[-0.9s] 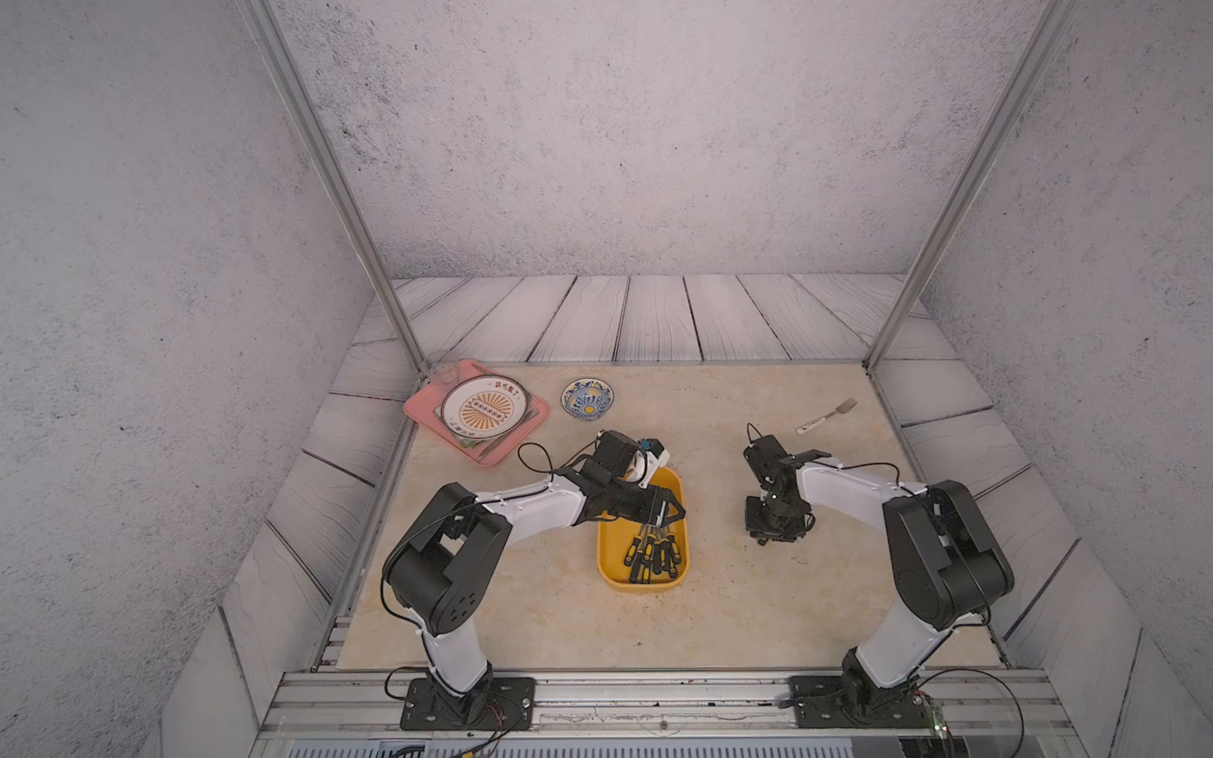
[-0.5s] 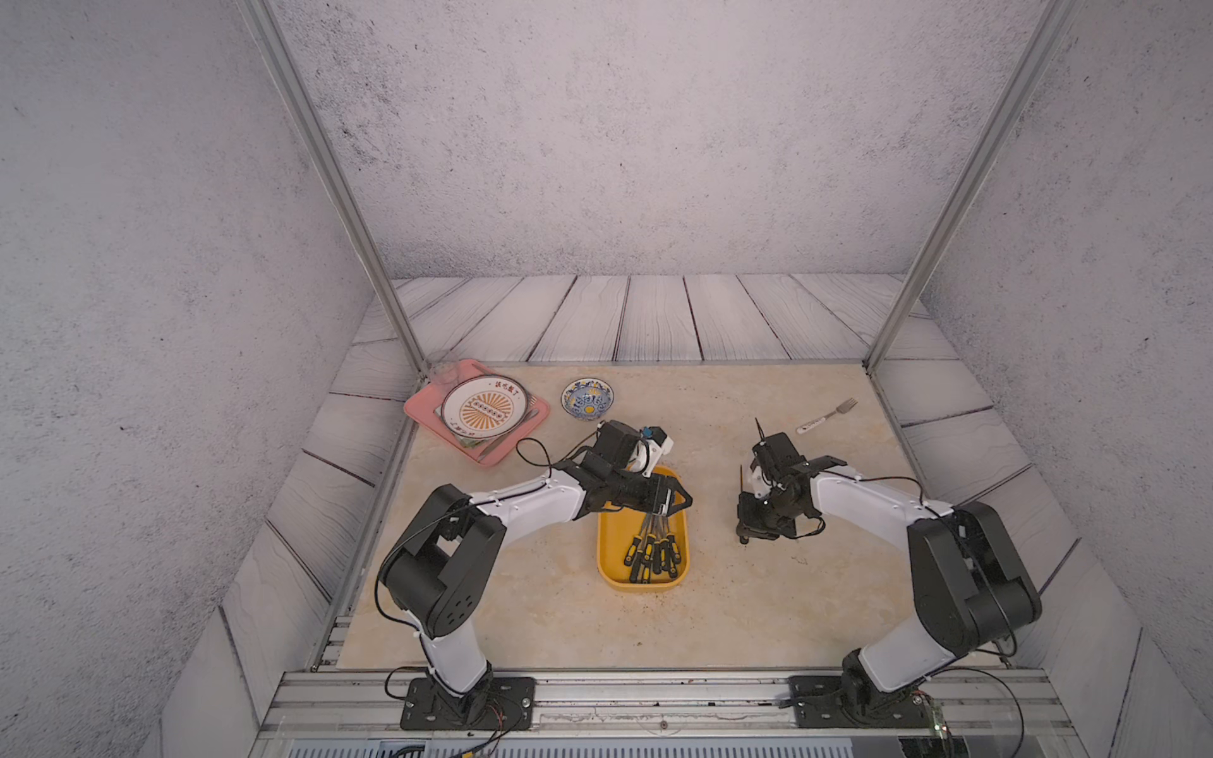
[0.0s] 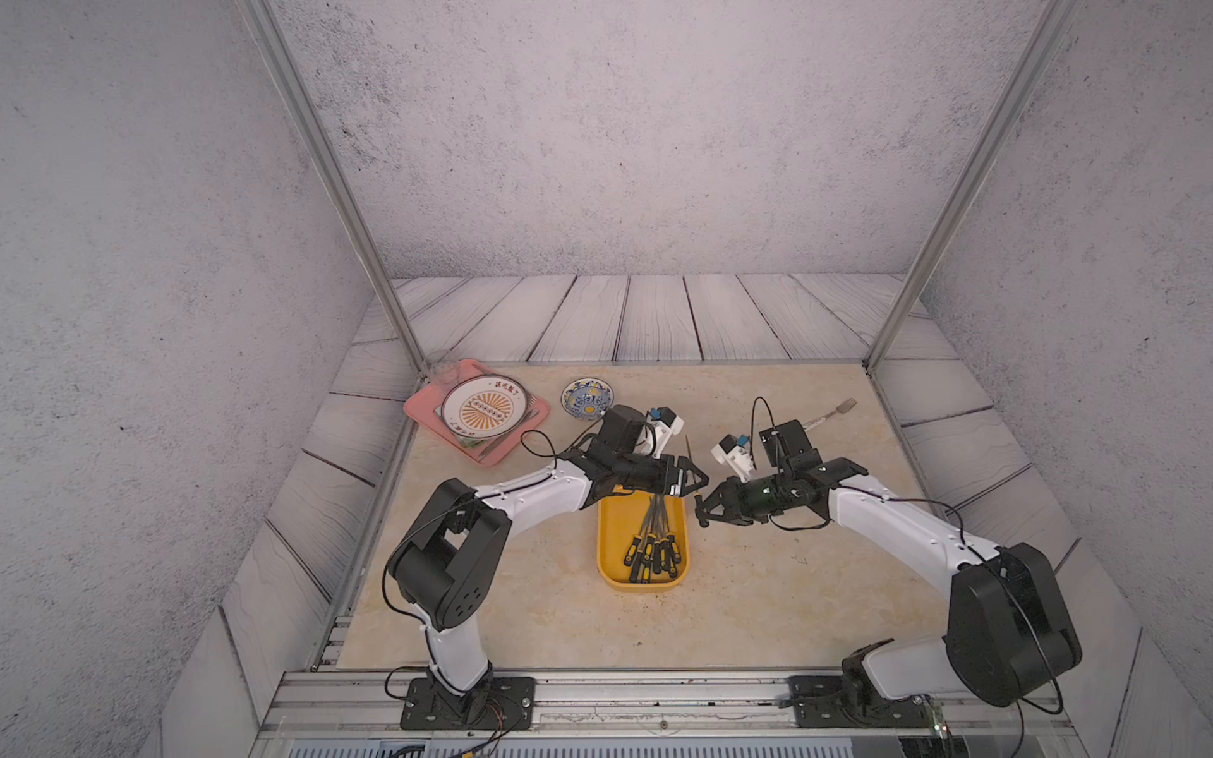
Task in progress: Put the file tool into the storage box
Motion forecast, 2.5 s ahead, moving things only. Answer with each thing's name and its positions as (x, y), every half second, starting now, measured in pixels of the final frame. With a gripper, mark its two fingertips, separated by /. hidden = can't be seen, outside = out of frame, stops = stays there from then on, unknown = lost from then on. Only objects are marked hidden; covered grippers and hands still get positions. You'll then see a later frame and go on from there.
black-handled file tool: (697, 493) (688, 500) (644, 536) stops
robot's left gripper: (686, 478)/(707, 481) (706, 479)/(708, 479) (649, 520)/(667, 525) (590, 465)/(635, 475) (456, 468)/(505, 464) (454, 470)/(500, 464)
robot's right gripper: (697, 514)/(700, 514) (687, 521)/(691, 521) (686, 513)/(702, 515) (726, 503)/(752, 503) (804, 467)/(839, 471) (813, 472)/(845, 475)

